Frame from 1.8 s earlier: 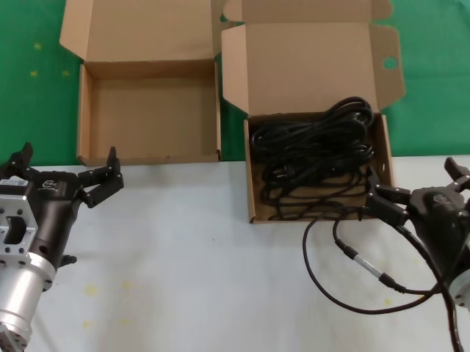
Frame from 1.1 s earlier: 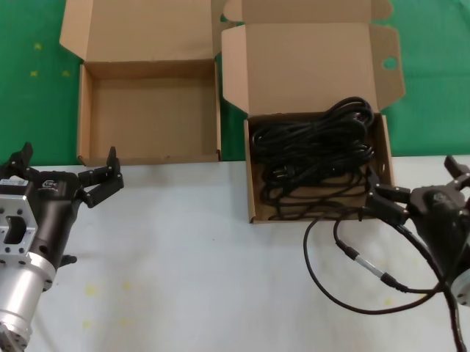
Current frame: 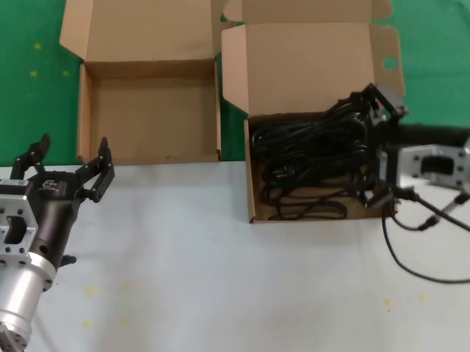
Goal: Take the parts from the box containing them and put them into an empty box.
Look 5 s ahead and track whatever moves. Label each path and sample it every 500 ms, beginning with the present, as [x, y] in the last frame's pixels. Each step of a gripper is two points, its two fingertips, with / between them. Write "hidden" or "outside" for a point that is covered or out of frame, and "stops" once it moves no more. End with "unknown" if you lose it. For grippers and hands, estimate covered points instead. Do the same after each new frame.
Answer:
bundled black power cable: [310, 135] [310, 135] [310, 135] [310, 135] [301, 126] [278, 103] [232, 89] [176, 89] [149, 108] [141, 121] [141, 121]
left gripper: [46, 135]/[104, 138] [63, 132]/[90, 133] [68, 132]/[86, 133] [72, 133]/[82, 133] [75, 133]/[79, 133] [75, 133]/[79, 133] [75, 133]/[79, 133] [75, 133]/[79, 133] [75, 133]/[79, 133] [68, 133]/[83, 134] [58, 135]/[90, 136]
right gripper: [339, 188]/[339, 102] [311, 173]/[304, 89] [306, 162]/[300, 102] [300, 151]/[295, 114] [288, 135]/[284, 113] [267, 111]/[264, 92] [221, 98]/[218, 81] [164, 100]/[161, 79] [163, 105]/[157, 60] [182, 112]/[184, 48] [197, 118]/[215, 47]

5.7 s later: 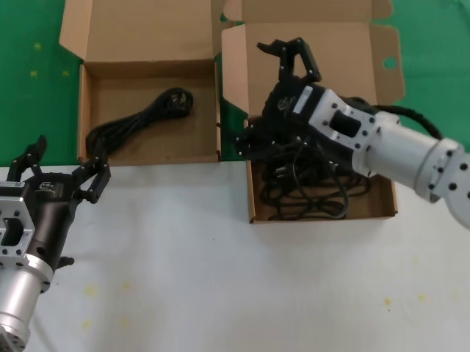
left gripper: [43, 136]/[100, 139] [33, 141]/[102, 145] [24, 146]/[104, 150] [19, 148]/[104, 152] stops
right gripper: [218, 125]/[258, 45] [258, 131]/[313, 73] [298, 137]/[368, 101] [324, 144]/[401, 121] [342, 153]/[418, 135] [360, 161]/[436, 149] stops

